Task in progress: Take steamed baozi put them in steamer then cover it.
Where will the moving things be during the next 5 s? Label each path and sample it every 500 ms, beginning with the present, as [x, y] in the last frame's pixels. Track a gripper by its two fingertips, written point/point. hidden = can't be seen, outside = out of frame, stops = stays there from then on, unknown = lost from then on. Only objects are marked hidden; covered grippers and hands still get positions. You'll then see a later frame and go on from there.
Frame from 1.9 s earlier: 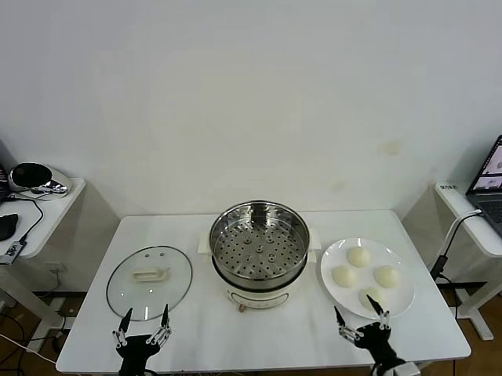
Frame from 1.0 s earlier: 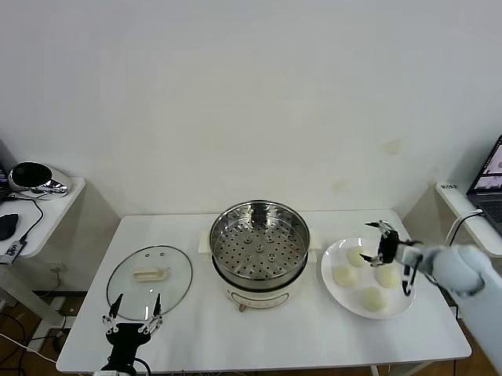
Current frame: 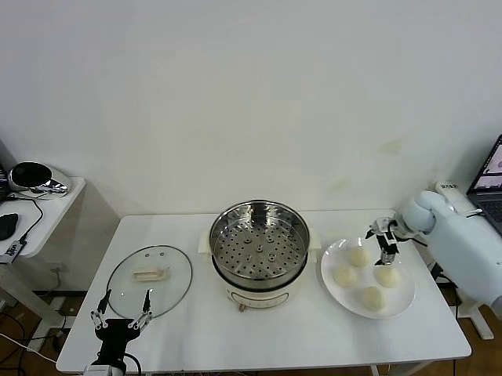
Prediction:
white baozi: [359, 257] [359, 257] [359, 257] [360, 253] [350, 224] [310, 199] [266, 208] [261, 222] [256, 226] stops
robot's left gripper: [109, 288]/[148, 289] [109, 289]/[147, 290] [107, 290]/[146, 291] [106, 288]/[145, 289] [106, 286]/[145, 287] [105, 282]/[143, 282] [101, 282]/[140, 282] [99, 282]/[138, 282] [97, 283]/[136, 282] [97, 281]/[136, 281] [100, 277]/[139, 277]
robot's right gripper: [366, 242]/[374, 267] [359, 245]/[367, 269] [359, 249]/[365, 267] [361, 245]/[366, 261] [346, 206]/[352, 223] [292, 184]/[302, 201] [256, 207]/[272, 219] [251, 221]/[269, 228] [248, 222]/[268, 228] [250, 205]/[277, 218] [311, 198]/[329, 224]

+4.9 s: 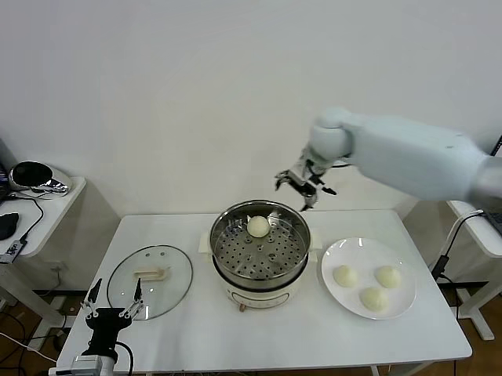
white baozi: [344, 276] [344, 276] [344, 276] [344, 276] [344, 276] [345, 274] [352, 250] [320, 220] [267, 221] [247, 231] [235, 242]
robot's left gripper: [100, 277]/[139, 277] [99, 279]/[138, 279] [90, 279]/[131, 279] [86, 279]/[126, 279] [86, 279]/[127, 278] [86, 279]/[127, 278] [90, 274]/[131, 274] [89, 270]/[130, 270] [85, 272]/[126, 272] [87, 273]/[128, 273] [88, 274]/[129, 274]
robot's right gripper: [297, 194]/[316, 218] [348, 225]/[362, 254] [353, 251]/[365, 278] [346, 264]/[357, 290] [344, 268]/[353, 292] [345, 268]/[351, 285] [353, 240]/[359, 257] [312, 207]/[317, 227] [260, 214]/[262, 234] [240, 228]/[241, 247] [238, 232]/[238, 255]

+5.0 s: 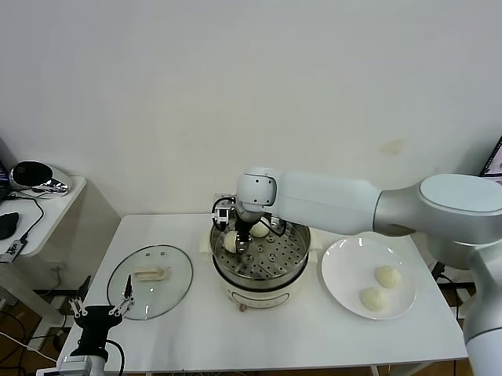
white baozi: [373, 298] [373, 298] [373, 298] [373, 298] [373, 298] [373, 298] [373, 298] [375, 287] [330, 248] [285, 209] [257, 243]
robot's left gripper: [88, 274]/[129, 274] [92, 272]/[132, 272] [97, 275]/[137, 276] [95, 280]/[136, 281] [90, 283]/[131, 284] [90, 284]/[131, 284] [90, 285]/[131, 285] [90, 283]/[131, 283] [91, 281]/[132, 281] [86, 278]/[128, 279] [83, 280]/[125, 279]
robot's right gripper: [238, 232]/[238, 255] [264, 214]/[268, 243] [342, 226]/[353, 256] [377, 262]/[390, 292] [380, 283]/[393, 312] [375, 288]/[386, 316] [373, 291]/[380, 311] [373, 277]/[379, 294] [347, 213]/[351, 230] [277, 206]/[287, 222] [251, 240]/[267, 251]

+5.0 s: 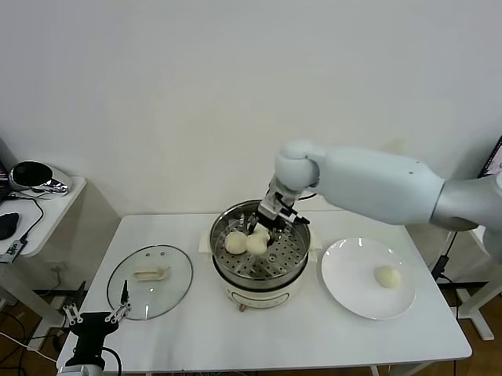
white baozi: [257, 243] [261, 262] stops
white baozi: [387, 277] [387, 277] [387, 277] [387, 277] [387, 277] [387, 277] [387, 277] [388, 276] [385, 258] [359, 233] [302, 211]
robot's left gripper: [83, 280]/[125, 279] [85, 282]/[127, 281] [83, 279]/[125, 278] [89, 274]/[130, 274] [88, 275]/[130, 276] [80, 277]/[123, 278] [80, 279]/[123, 280] [81, 280]/[124, 280] [83, 278]/[126, 279] [92, 273]/[133, 274] [91, 270]/[133, 272]
robot's right gripper: [251, 240]/[267, 251] [253, 259]/[272, 266] [255, 231]/[283, 246] [329, 208]/[347, 235] [383, 232]/[395, 260] [392, 254]/[402, 280] [387, 262]/[395, 288] [387, 268]/[393, 289] [389, 259]/[394, 277] [361, 213]/[365, 232] [302, 203]/[305, 224]

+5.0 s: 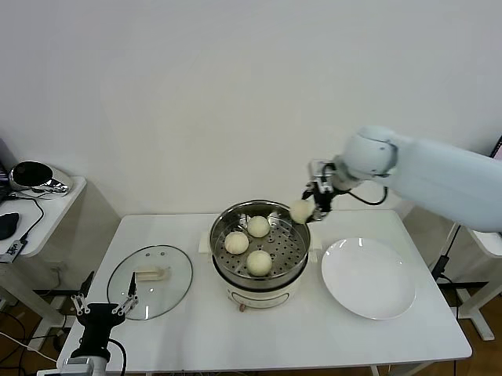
white baozi: [302, 211] [289, 227] [280, 238] stops
robot's left gripper: [91, 270]/[133, 272] [90, 270]/[132, 271] [91, 270]/[133, 271] [94, 270]/[135, 271] [104, 277]/[143, 278] [107, 286]/[145, 292] [126, 283]/[145, 302] [135, 268]/[141, 287] [141, 252]/[146, 271] [142, 246]/[147, 264] [146, 251]/[147, 257]
robot's right gripper: [302, 203]/[305, 224] [284, 224]/[285, 243] [283, 227]/[285, 250] [283, 213]/[282, 241] [279, 181]/[262, 208] [350, 194]/[320, 207] [447, 254]/[409, 253] [477, 285]/[435, 280] [482, 295]/[440, 289] [479, 298]/[437, 293] [472, 301]/[431, 296]

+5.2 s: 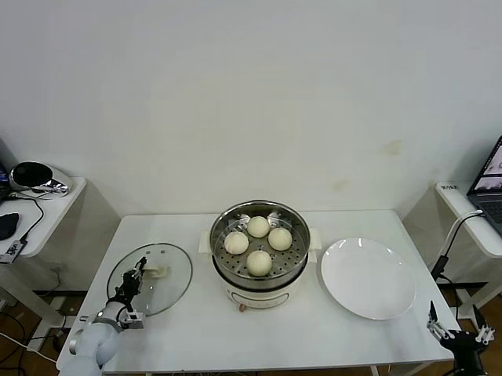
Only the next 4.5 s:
glass lid with cream handle: [149, 280] [135, 277] [160, 262] [186, 246] [215, 234] [251, 235] [259, 238] stops
robot's left gripper: [146, 255]/[146, 257] [132, 250]/[133, 251] [107, 235]/[108, 237] [149, 209]/[151, 212] [204, 199]/[205, 202] [246, 200]/[246, 202] [256, 204]/[256, 207] [257, 208]/[257, 210] [258, 208]/[258, 213] [242, 206]/[250, 224]
robot's right gripper: [471, 302]/[430, 297] [462, 300]/[422, 296] [447, 297]/[409, 296] [433, 292]/[395, 293] [428, 289]/[391, 290] [424, 291]/[387, 293] [419, 292]/[383, 294] [418, 293]/[383, 296] [416, 293]/[381, 296] [412, 294]/[377, 297]

